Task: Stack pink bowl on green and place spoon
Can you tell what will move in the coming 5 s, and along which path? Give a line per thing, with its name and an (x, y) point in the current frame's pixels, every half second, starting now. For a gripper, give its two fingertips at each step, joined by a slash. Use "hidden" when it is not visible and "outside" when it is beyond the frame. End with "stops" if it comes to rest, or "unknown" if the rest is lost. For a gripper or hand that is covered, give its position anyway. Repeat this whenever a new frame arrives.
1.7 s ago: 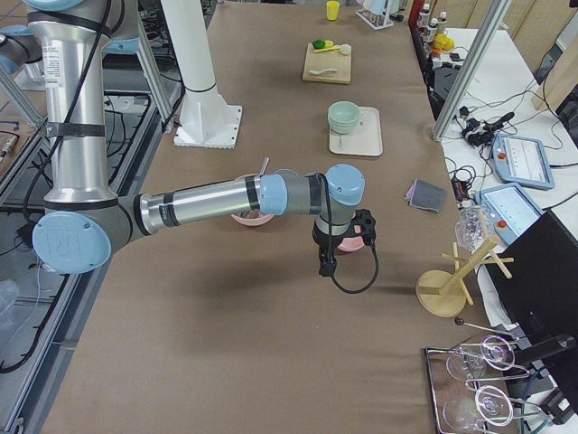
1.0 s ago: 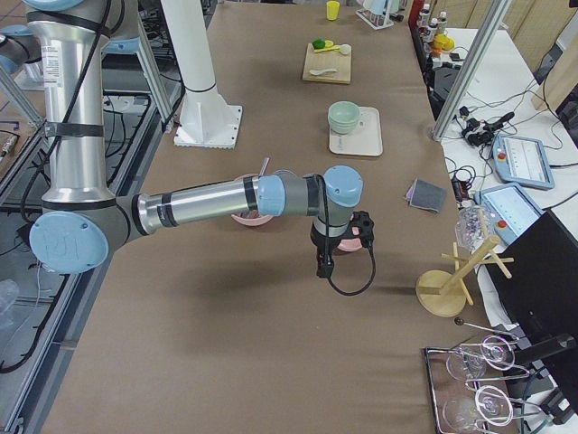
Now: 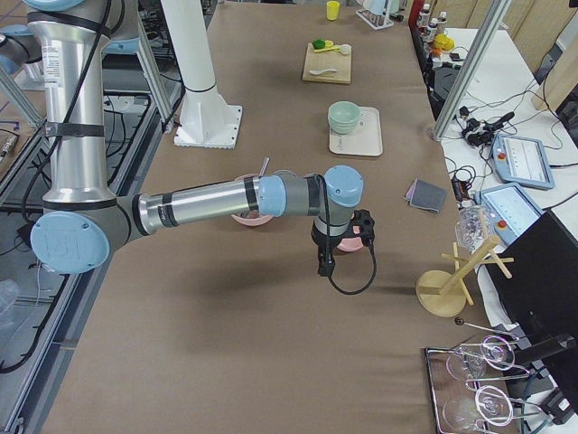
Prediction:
small pink bowl: (349, 239) (349, 239) (349, 239) (351, 231) (355, 217) (359, 202) (354, 161) (349, 121) (346, 102) (345, 106) (344, 110)
left gripper: (325, 276)/(325, 269) (336, 269)/(336, 262) (347, 261)/(347, 254) (355, 250)/(355, 243) (359, 235)/(359, 228) (362, 220)/(362, 214) (353, 177)/(353, 171) (343, 133)/(344, 127) (338, 112)/(339, 106) (339, 114)/(340, 109) (340, 117)/(340, 111)

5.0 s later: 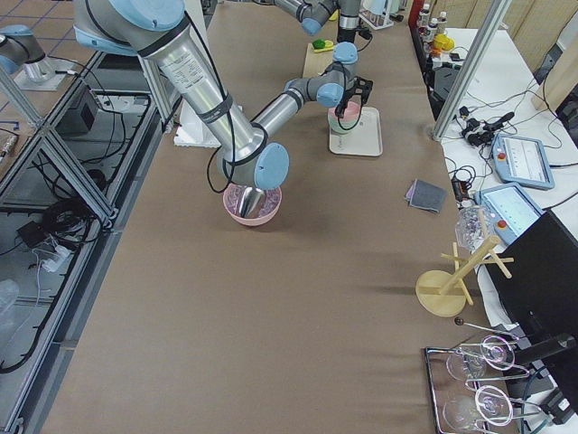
left gripper: (340, 117)/(340, 111) (342, 143)/(343, 137) (347, 164)/(348, 158) (353, 183)/(354, 176) (361, 220)/(361, 213) (371, 267)/(370, 260) (375, 293)/(374, 286) (372, 290)/(371, 283) (370, 287)/(368, 280) (365, 290)/(363, 283) (359, 293)/(358, 287)
right gripper: (345, 60)/(345, 56) (356, 83)/(356, 79) (358, 79)/(357, 75) (354, 56)/(352, 52) outside outside outside outside outside outside outside

